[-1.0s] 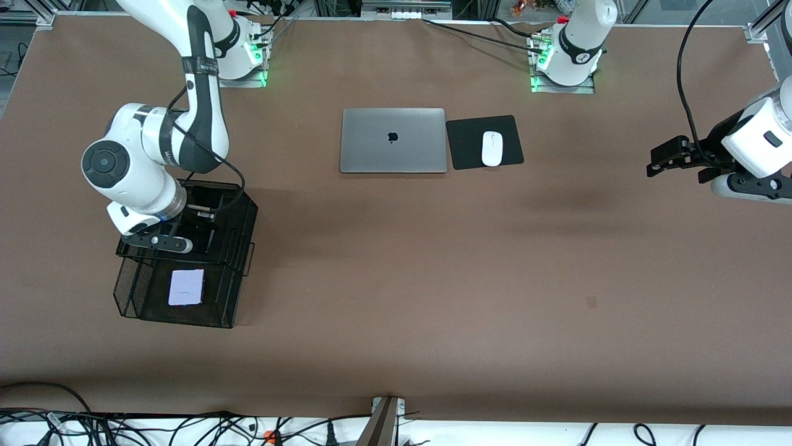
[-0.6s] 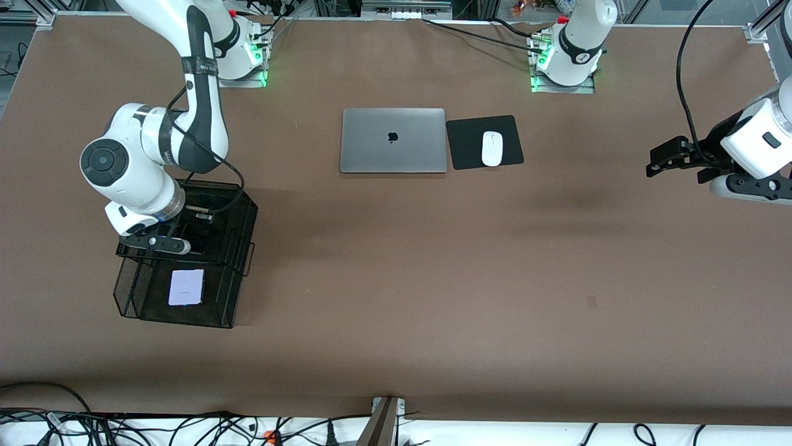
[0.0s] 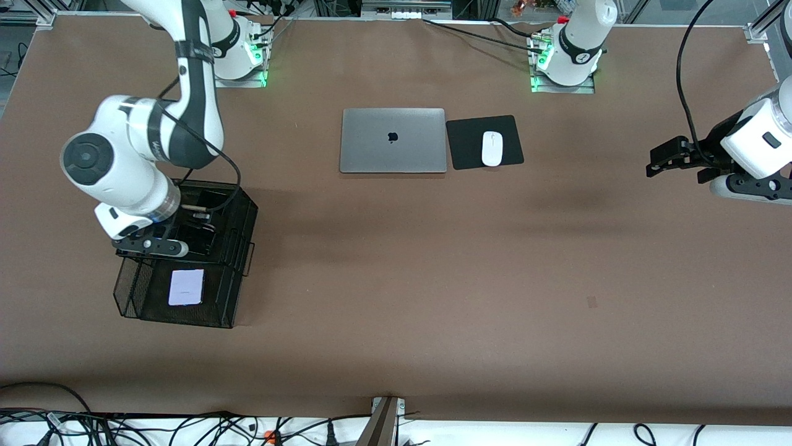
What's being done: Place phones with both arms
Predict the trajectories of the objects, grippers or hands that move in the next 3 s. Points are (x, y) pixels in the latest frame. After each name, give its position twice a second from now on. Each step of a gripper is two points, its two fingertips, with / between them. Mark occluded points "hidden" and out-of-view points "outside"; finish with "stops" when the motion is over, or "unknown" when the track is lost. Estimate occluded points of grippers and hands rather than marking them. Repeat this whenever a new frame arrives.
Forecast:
robot's right gripper: (178, 223)/(216, 229) (148, 193)/(193, 197) (129, 184)/(174, 189) (131, 194)/(174, 197) (133, 204)/(178, 206) (118, 196)/(164, 198) (116, 182)/(163, 183)

